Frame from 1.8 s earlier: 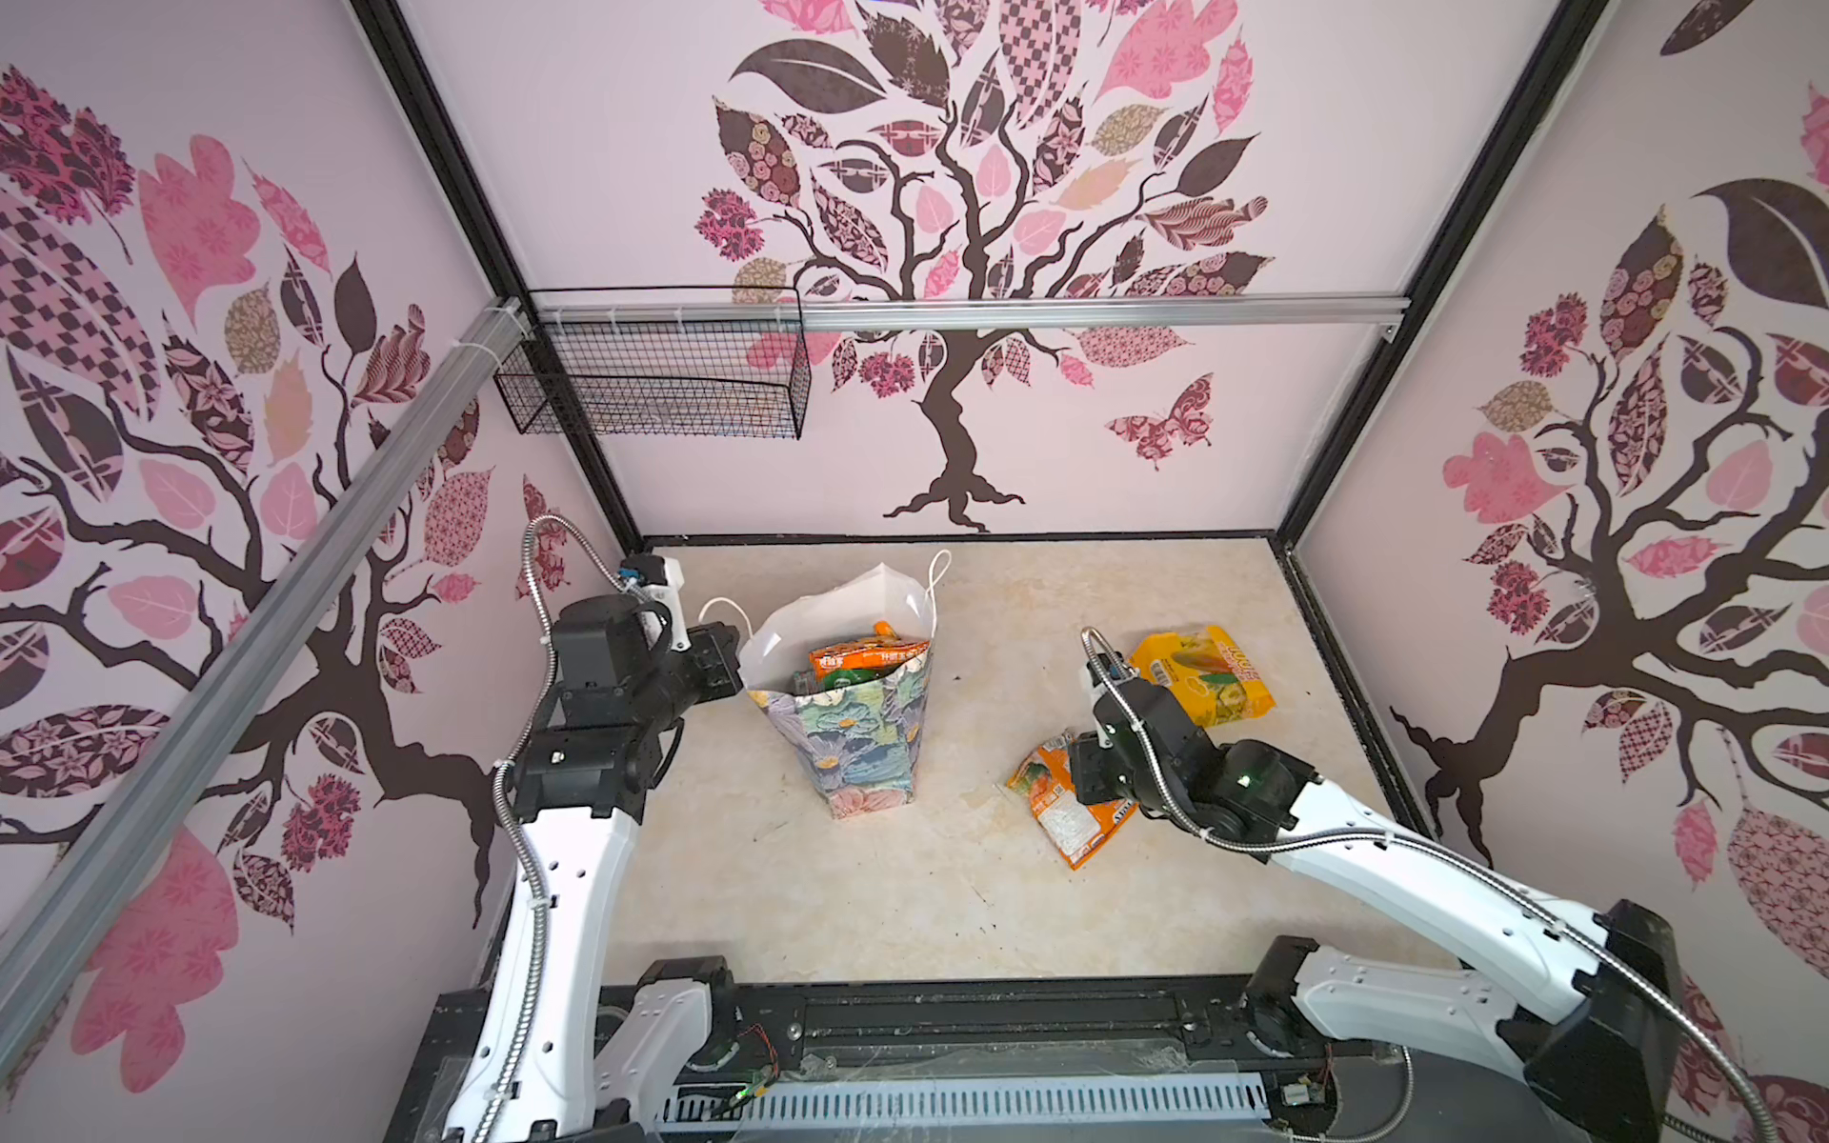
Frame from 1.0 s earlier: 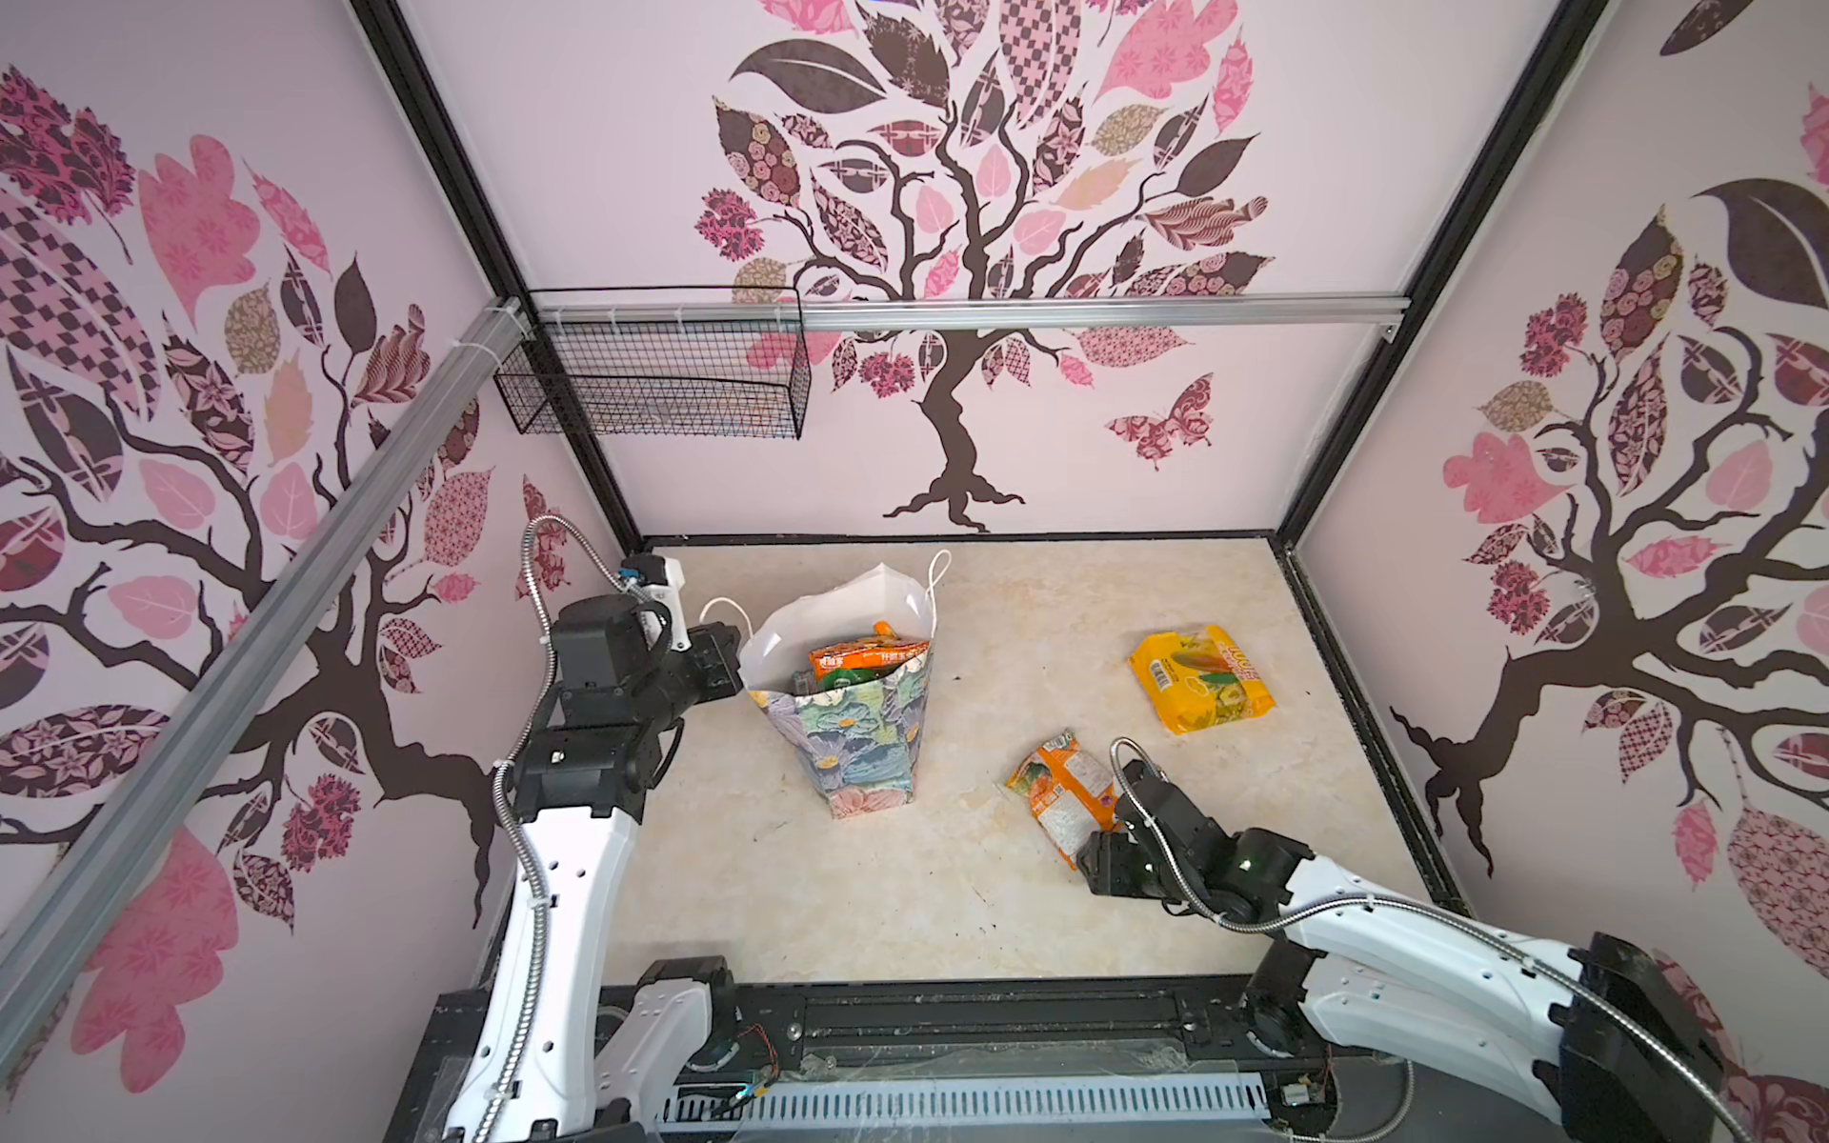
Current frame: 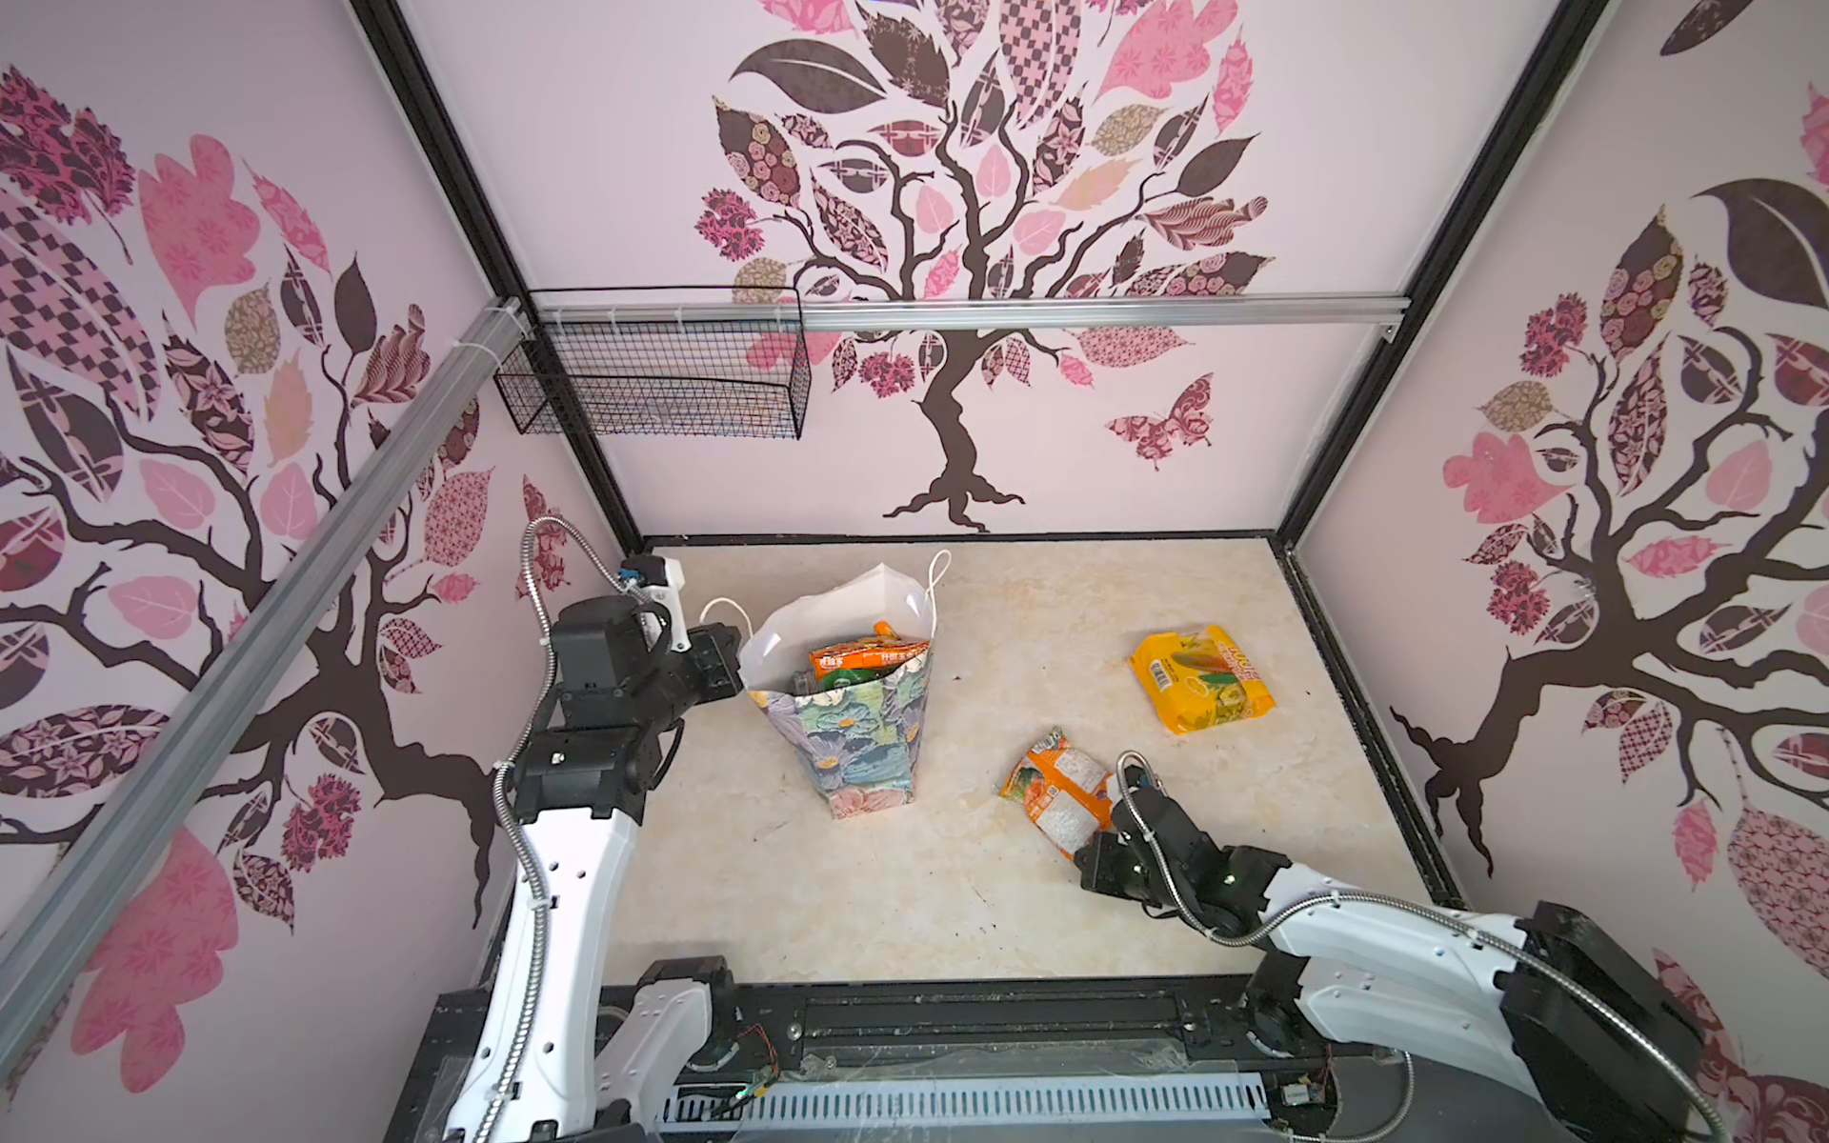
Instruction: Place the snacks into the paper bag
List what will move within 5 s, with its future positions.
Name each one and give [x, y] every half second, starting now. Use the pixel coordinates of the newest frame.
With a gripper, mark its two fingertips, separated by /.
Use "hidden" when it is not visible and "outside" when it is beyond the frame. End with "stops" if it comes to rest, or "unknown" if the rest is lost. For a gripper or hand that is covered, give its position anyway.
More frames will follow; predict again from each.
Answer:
orange and white snack pouch: [1063, 794] [1075, 780] [1092, 777] [1052, 717] [972, 682] [893, 647] [853, 635] [843, 627] [848, 635] [841, 654] [833, 664]
right gripper: [1077, 849]/[1089, 866] [1083, 814]/[1092, 829] [1077, 766]/[1086, 780] [1052, 706]/[1060, 723] [971, 664]/[980, 680] [891, 623]/[899, 637] [845, 609]/[855, 625] [832, 603]/[843, 620] [832, 610]/[843, 627] [817, 630]/[831, 647] [796, 618]/[824, 654]

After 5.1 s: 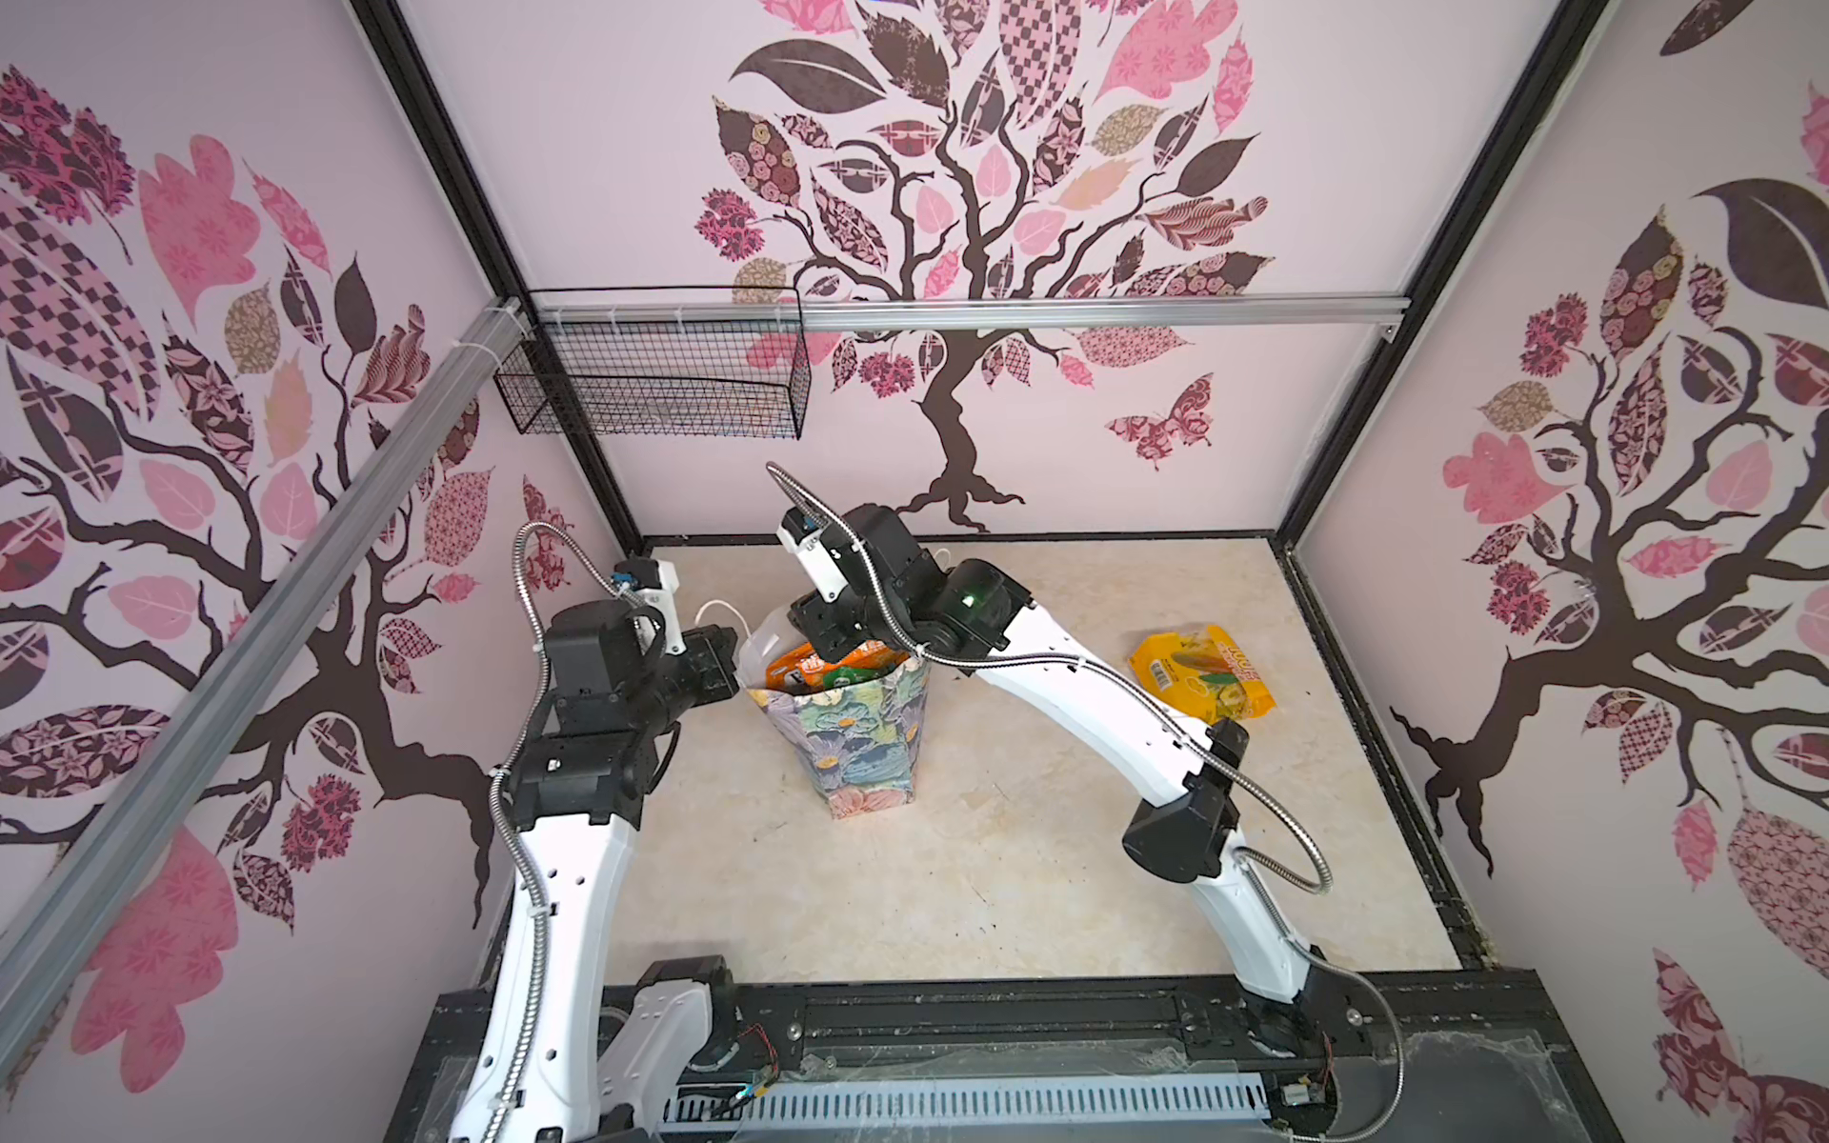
yellow snack pouch: [1200, 677] [1200, 677] [1200, 677] [1200, 678] [1200, 680] [1200, 680] [1200, 680] [1178, 706] [1139, 764] stops
right gripper: [792, 614]/[823, 654] [837, 580]/[869, 626] [1021, 554]/[1030, 603] [1114, 557]/[1112, 606] [1147, 582]/[1140, 626] [1166, 586]/[1154, 629] [1178, 580]/[1163, 623] [1129, 614]/[1117, 654] [1081, 674]/[1073, 710] [1075, 705]/[1096, 750] [1149, 760]/[1132, 812]

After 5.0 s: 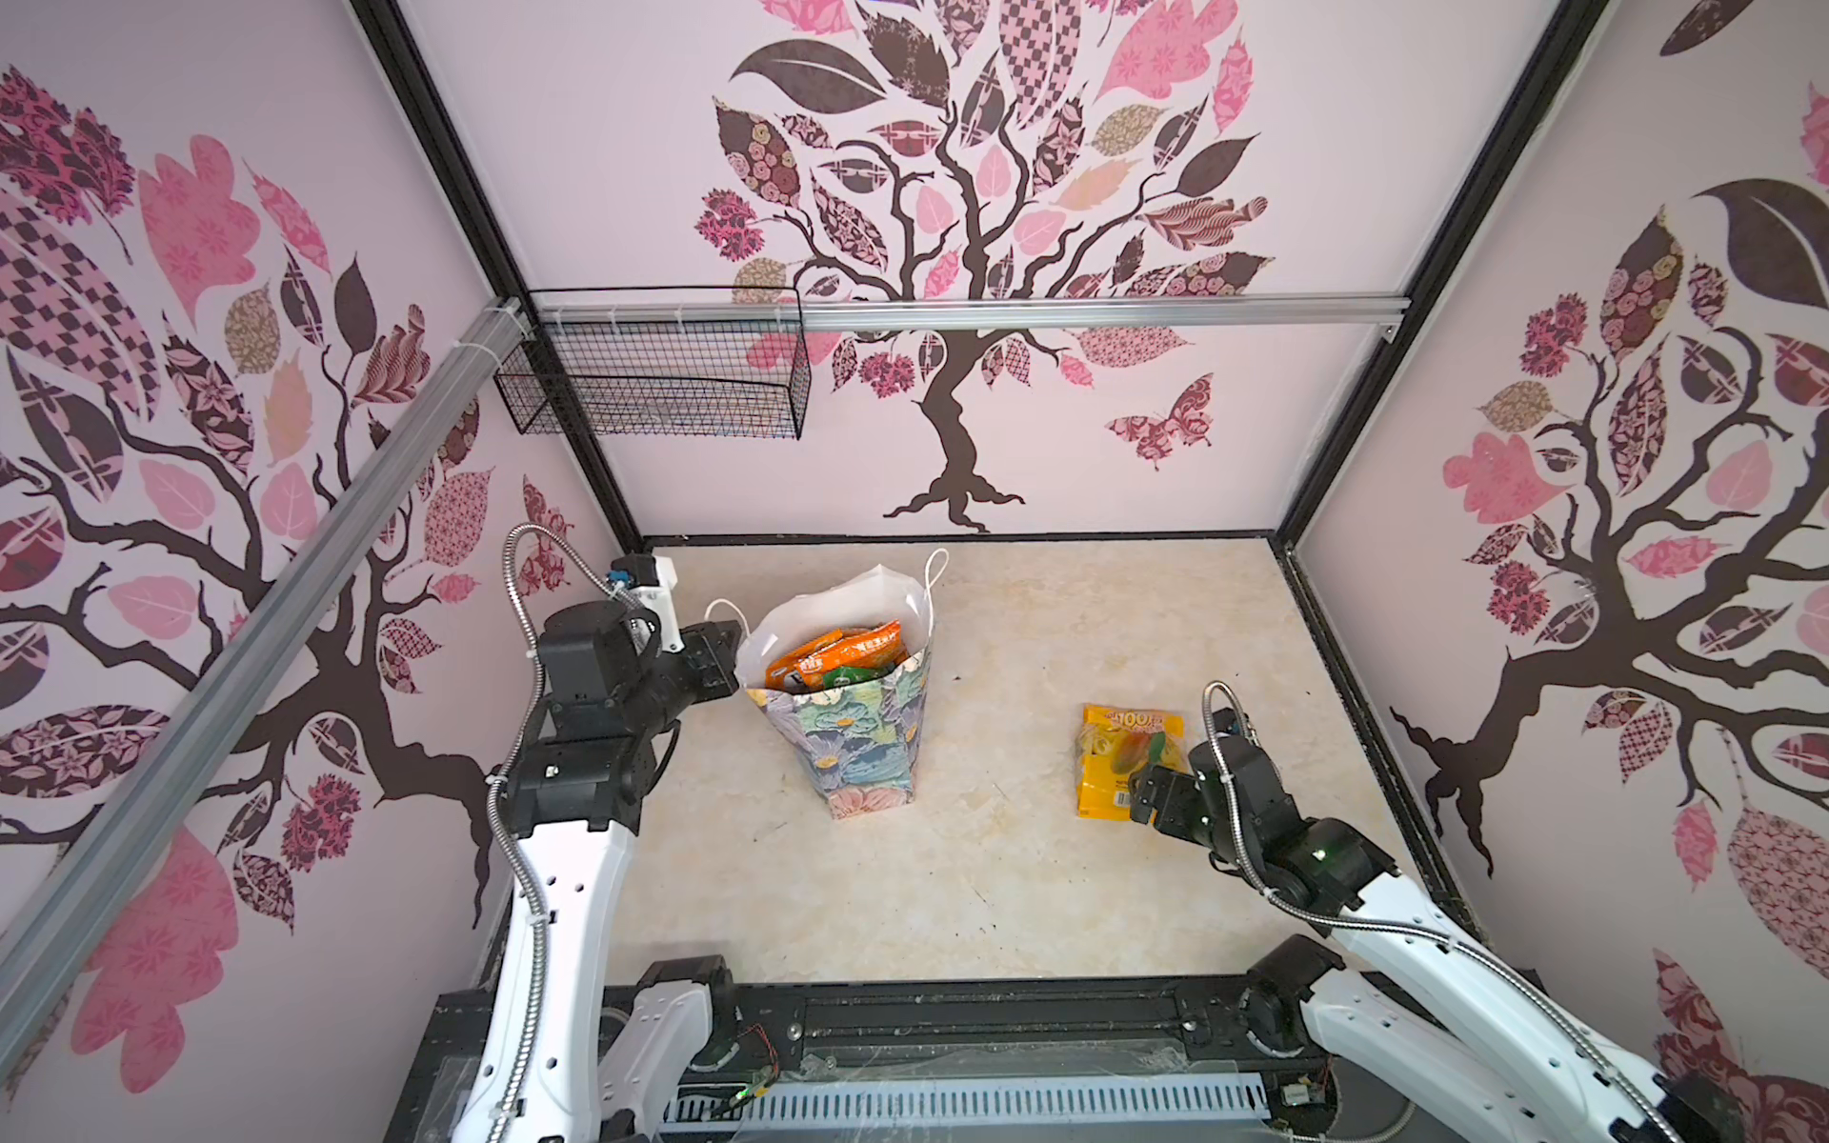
yellow snack pouch: [1132, 763] [1130, 763] [1123, 760] [1110, 753] [1103, 749] [1103, 749] [1118, 747] [1123, 760] [1106, 706] [1009, 644] [916, 596]
right gripper: [1149, 760]/[1132, 812] [1137, 774]/[1124, 820] [1125, 783]/[1119, 822] [1114, 790]/[1116, 818] [1103, 794]/[1112, 812] [1103, 785]/[1112, 802] [1103, 751]/[1111, 765] [1097, 746]/[1109, 760] [1080, 683]/[1092, 697] [983, 616]/[995, 630] [886, 564]/[896, 578]

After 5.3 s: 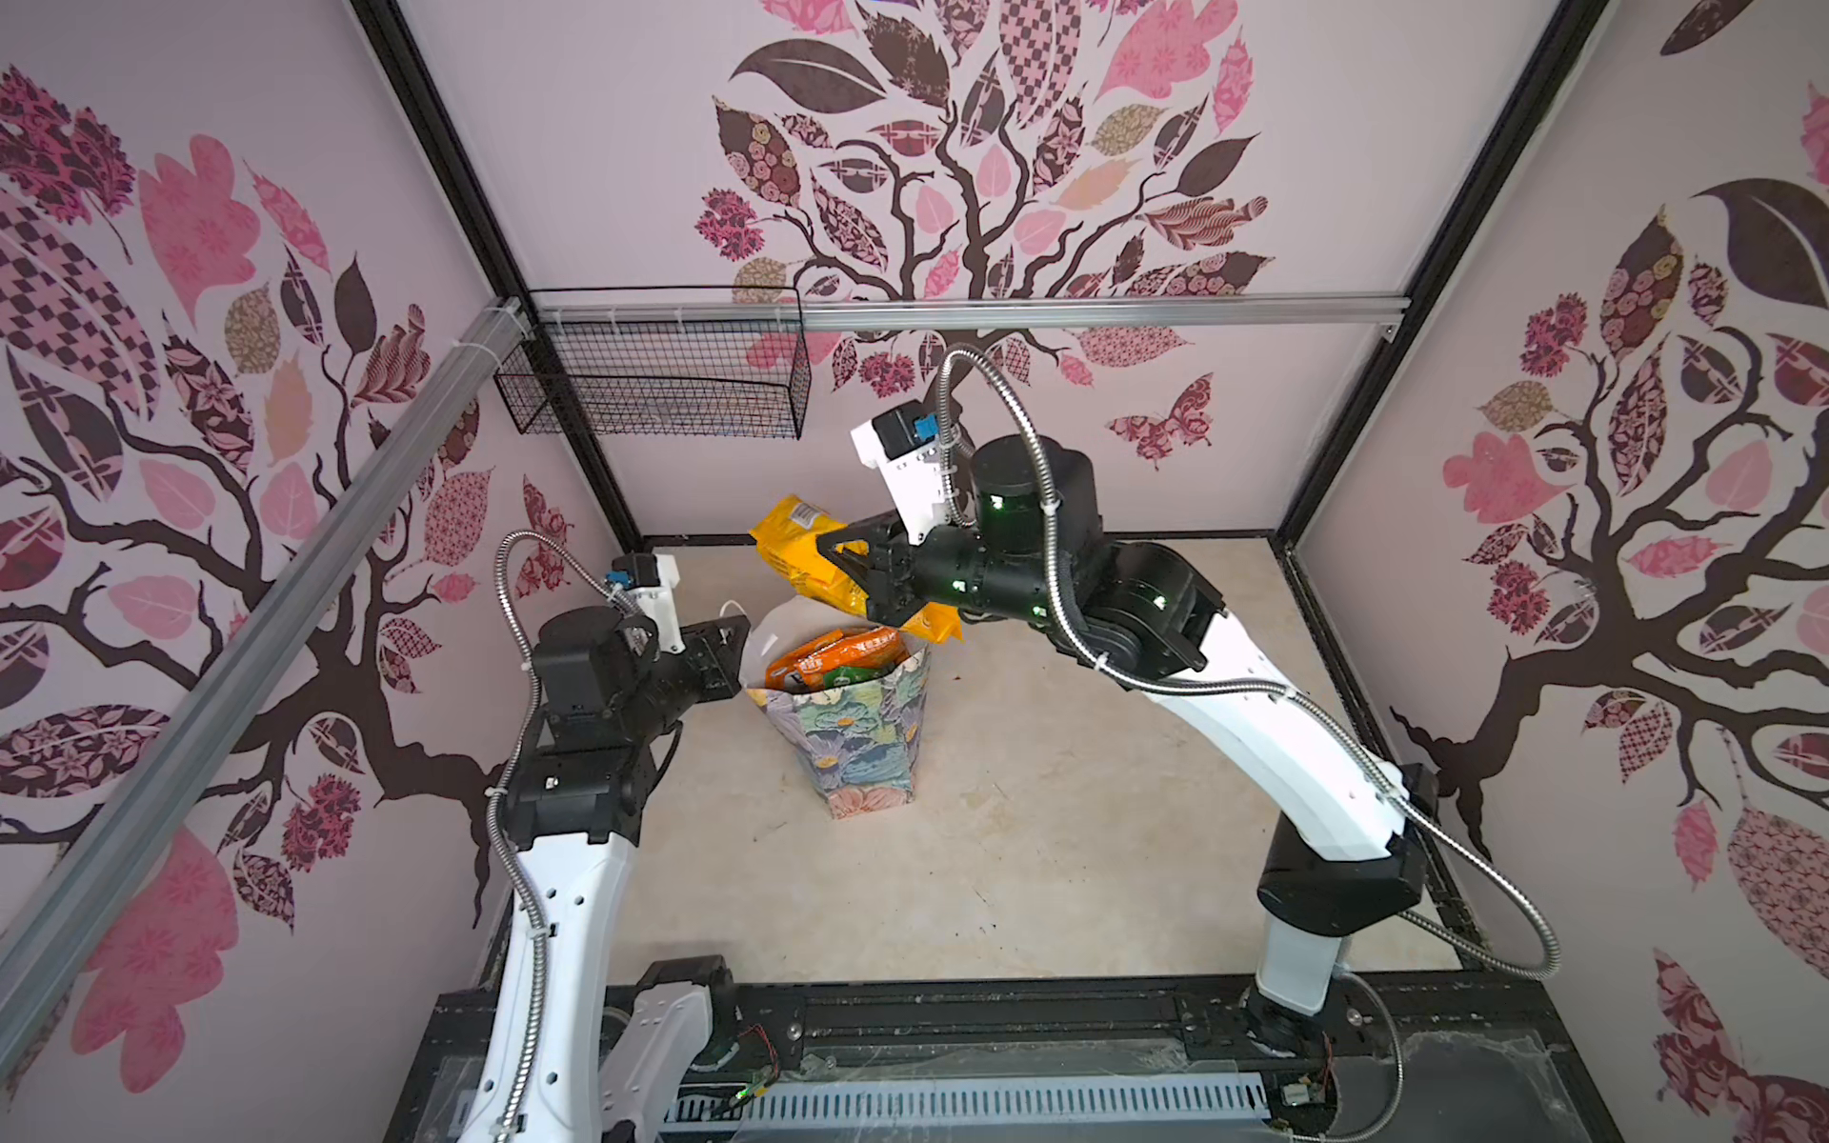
yellow snack pouch: [855, 571] [826, 592] [841, 618] [850, 641] [839, 649] [833, 653] [839, 654] [847, 653] stops
left gripper: [749, 620]/[749, 634] [749, 620]/[749, 634] [749, 620]/[749, 634] [748, 620]/[748, 634] [744, 620]/[744, 634] [743, 620]/[743, 634] [759, 621]/[757, 642] [785, 622]/[782, 655] [812, 623]/[806, 669] [846, 629]/[839, 675] [869, 632]/[858, 674]
right gripper: [817, 540]/[826, 554] [777, 554]/[789, 569] [789, 586]/[804, 605] [797, 614]/[816, 637] [797, 637]/[823, 663] [792, 642]/[822, 671] [819, 637]/[846, 667] [870, 631]/[890, 663] [920, 626]/[934, 660] [922, 626]/[932, 648] [928, 628]/[935, 641]

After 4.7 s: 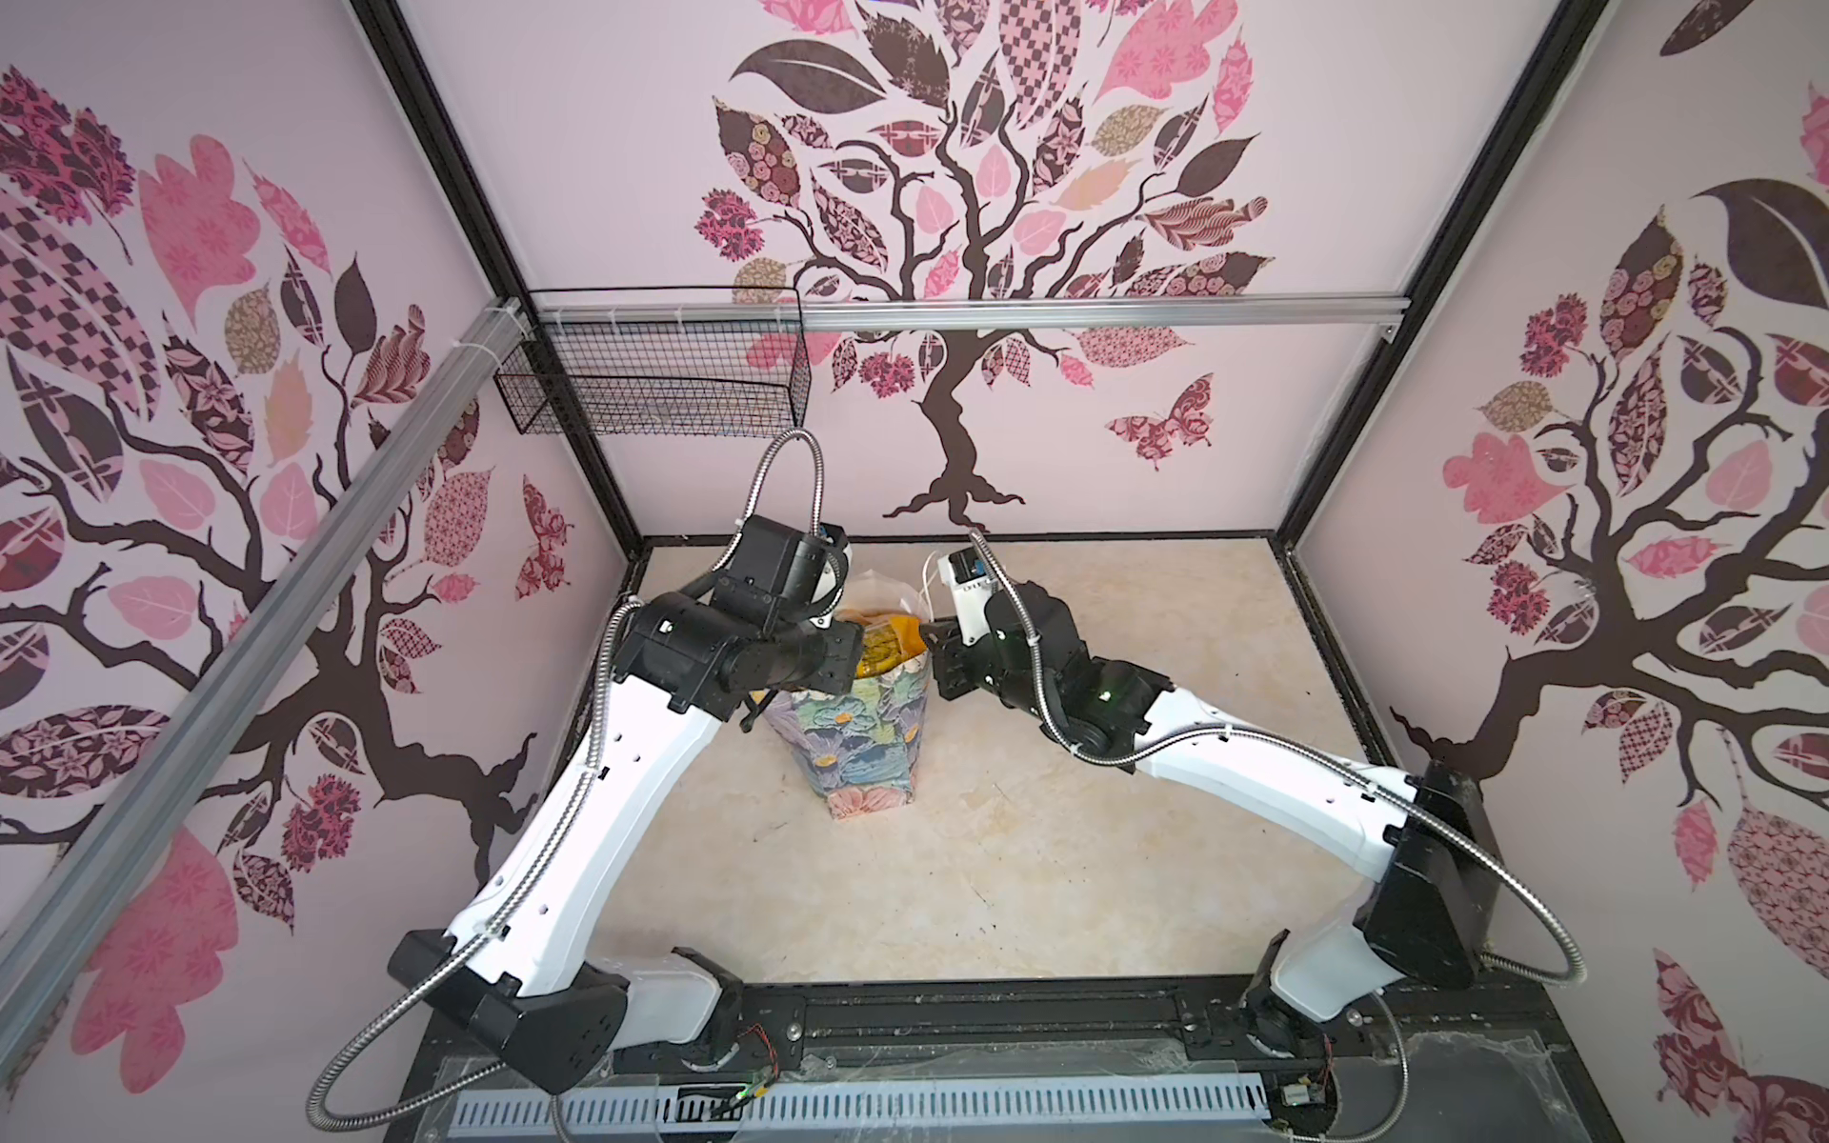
yellow snack pouch: [855, 652] [860, 652] [863, 654] [864, 656] [865, 657] [877, 657] [946, 669] [963, 672] stops
floral paper bag: [849, 694] [855, 697] [857, 700] [859, 700] [860, 700] [872, 697] [949, 706] [966, 709] stops
left gripper: [860, 632]/[852, 677] [874, 632]/[863, 672] [883, 652]/[866, 689] [884, 646]/[867, 683] [885, 640]/[868, 677] [886, 603]/[874, 649] [800, 537]/[800, 592] [777, 592]/[783, 643] [781, 696]/[713, 696] [768, 687]/[705, 687] [766, 680]/[703, 680]
right gripper: [923, 626]/[932, 643] [932, 629]/[937, 640] [932, 640]/[937, 652] [935, 640]/[941, 652] [939, 640]/[945, 652] [963, 640]/[969, 652] [1043, 643]/[1049, 654] [1086, 609]/[1100, 680] [1222, 651]/[1194, 698] [1210, 697]/[1185, 740] [1180, 677]/[1163, 726]

